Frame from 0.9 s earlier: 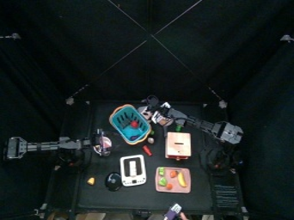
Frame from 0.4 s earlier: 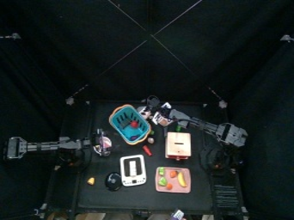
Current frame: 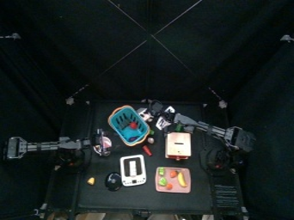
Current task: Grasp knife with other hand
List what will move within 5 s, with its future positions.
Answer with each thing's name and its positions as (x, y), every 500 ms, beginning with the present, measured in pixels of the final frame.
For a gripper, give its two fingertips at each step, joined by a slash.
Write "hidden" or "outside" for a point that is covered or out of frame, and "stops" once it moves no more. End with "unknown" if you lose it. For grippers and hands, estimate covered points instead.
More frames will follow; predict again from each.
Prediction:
thin knife: (150, 118) (159, 125) (153, 130) (147, 139) (142, 147) (140, 148) (139, 148) (139, 148) (138, 148) (137, 149) (136, 151)
robot's left gripper: (118, 135)/(119, 146) (117, 135)/(119, 146) (116, 134)/(118, 145) (117, 141)/(117, 152) (117, 143)/(117, 154) (123, 143)/(122, 155) (127, 143)/(127, 155) (128, 144)/(128, 155) (128, 146)/(128, 155) (128, 146)/(128, 156) (128, 149)/(128, 154)
robot's right gripper: (154, 121)/(156, 118) (161, 128)/(163, 125) (163, 134)/(164, 131) (157, 147)/(157, 143) (150, 151)/(150, 148) (148, 152)/(148, 149) stops

